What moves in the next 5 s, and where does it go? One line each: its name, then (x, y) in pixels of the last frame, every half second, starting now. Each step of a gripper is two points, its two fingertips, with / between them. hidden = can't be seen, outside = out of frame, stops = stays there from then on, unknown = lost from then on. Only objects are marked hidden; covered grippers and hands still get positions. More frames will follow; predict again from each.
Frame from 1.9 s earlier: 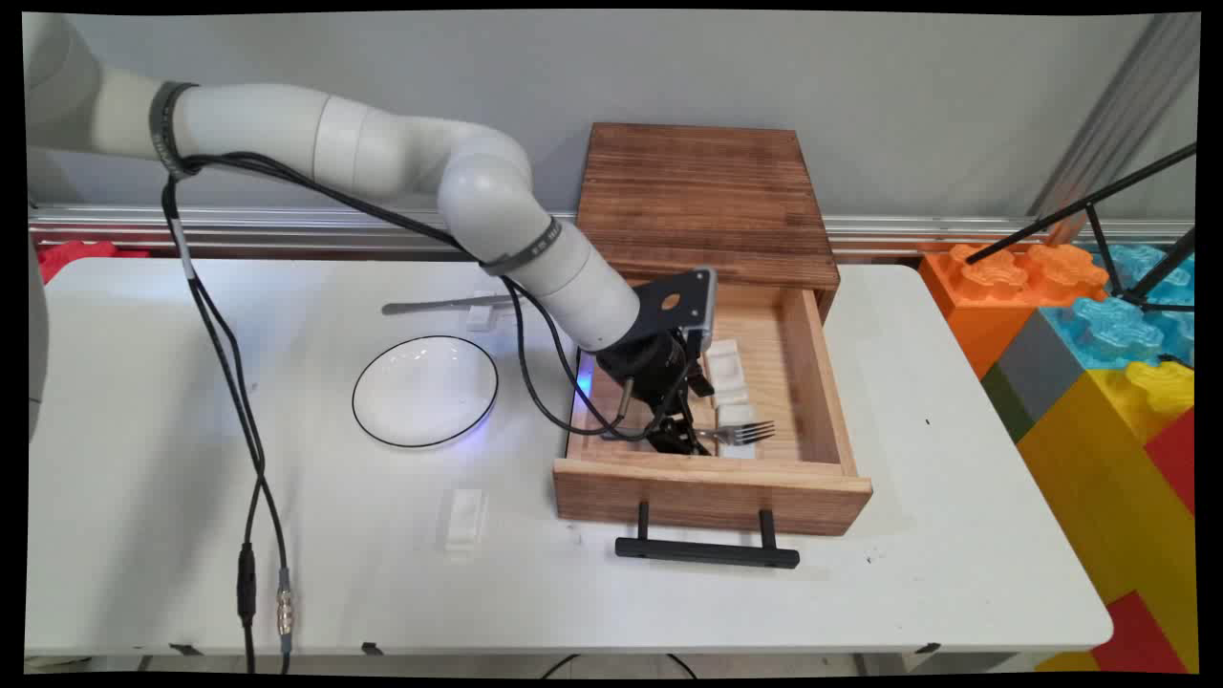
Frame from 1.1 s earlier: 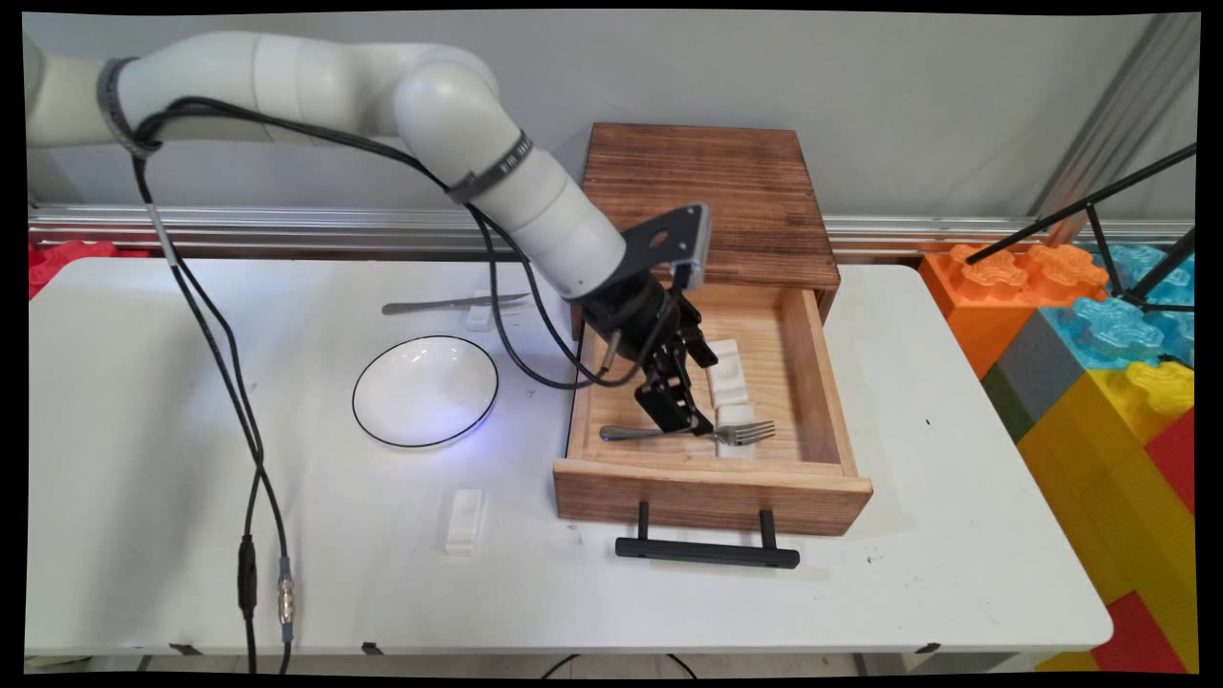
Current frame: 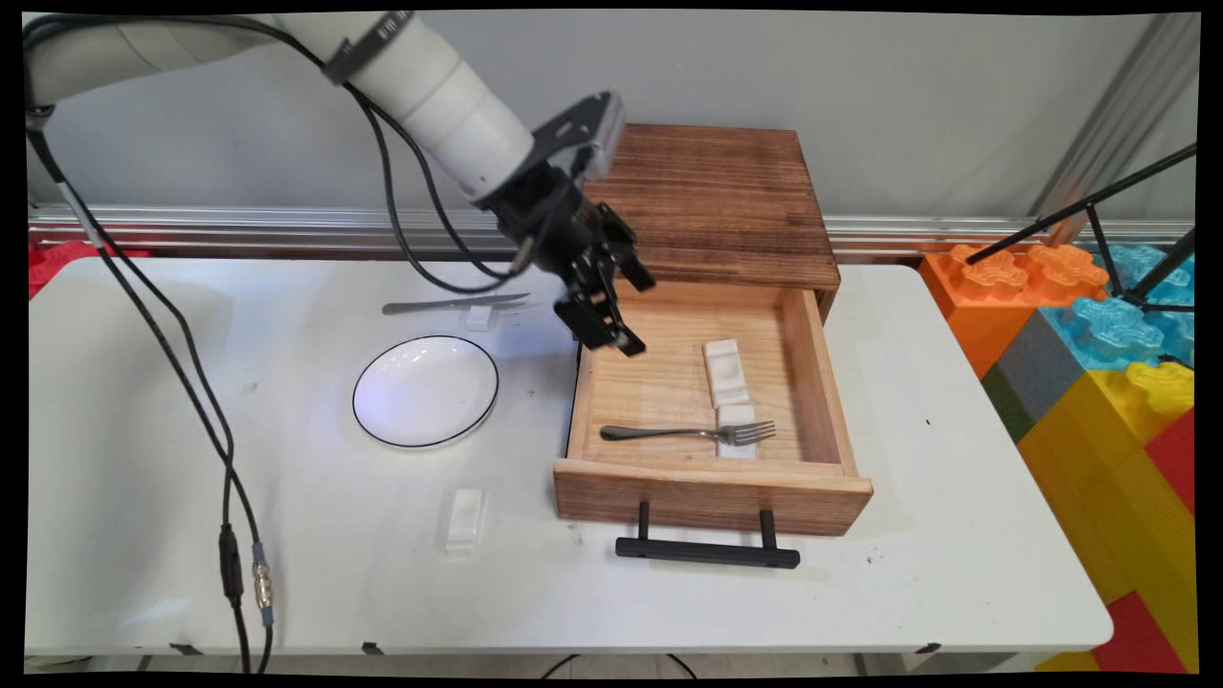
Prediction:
black robot gripper: (636, 350)/(648, 285) (595, 304)/(612, 240) (549, 285)/(568, 224) (513, 274)/(530, 218) (485, 268)/(504, 216) (460, 282)/(477, 235) (442, 297)/(457, 254) (446, 306)/(459, 267) (451, 316)/(460, 281) (448, 309)/(453, 295) (442, 311)/(446, 301)

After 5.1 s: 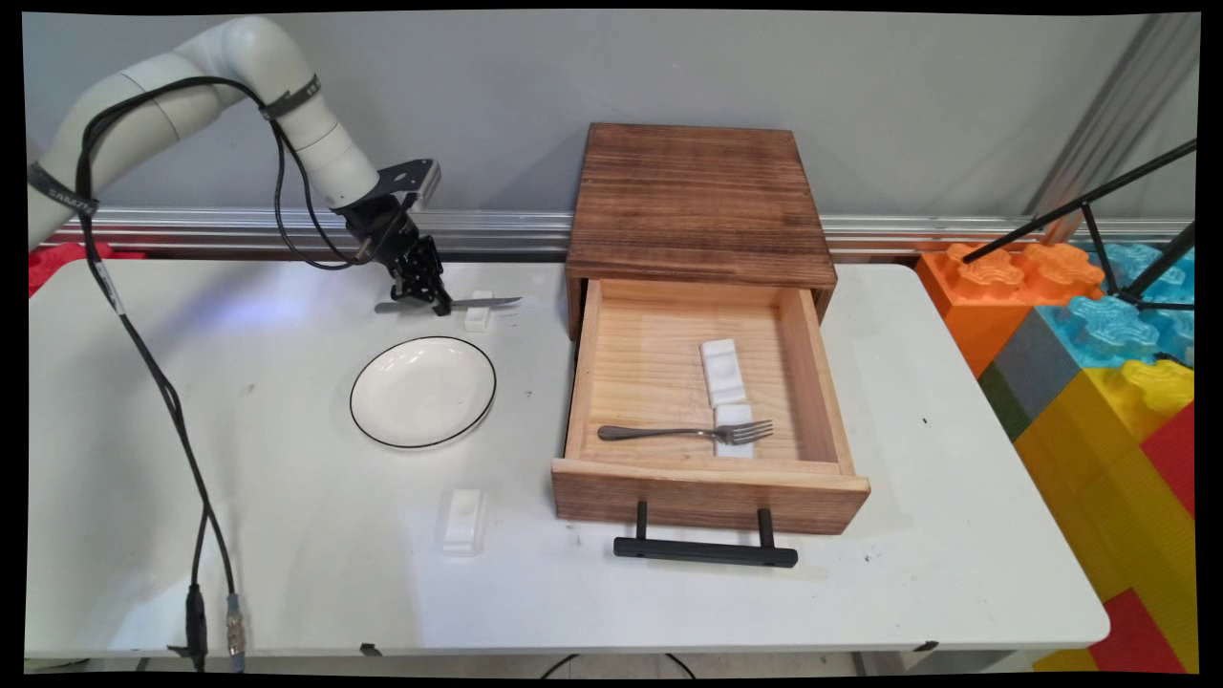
silver table knife: (447, 304) (444, 291) (428, 264) (418, 252) (407, 240) (399, 228) (441, 224) (510, 234) (593, 260) (670, 296) (705, 331)
black robot gripper: (441, 312)/(445, 302) (439, 298)/(442, 289) (424, 271)/(428, 264) (414, 260)/(419, 251) (405, 248)/(410, 239) (397, 236)/(403, 227) (436, 236)/(442, 227) (503, 248)/(509, 239) (588, 277)/(593, 267) (662, 312)/(667, 303) (698, 345)/(702, 335)

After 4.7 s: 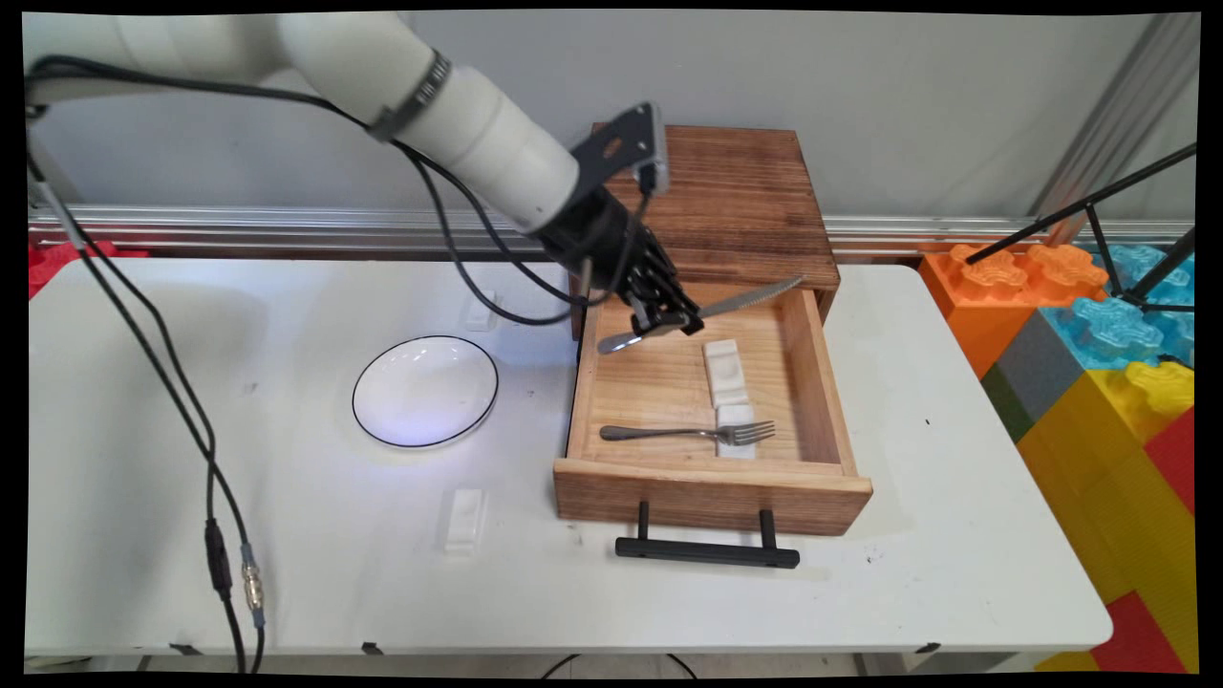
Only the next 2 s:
silver table knife: (699, 313) (710, 346) (708, 359) (705, 370) (703, 378)
black robot gripper: (692, 329)/(696, 319) (704, 359)/(708, 350) (703, 373)/(706, 354) (701, 386)/(703, 357) (699, 396)/(701, 359)

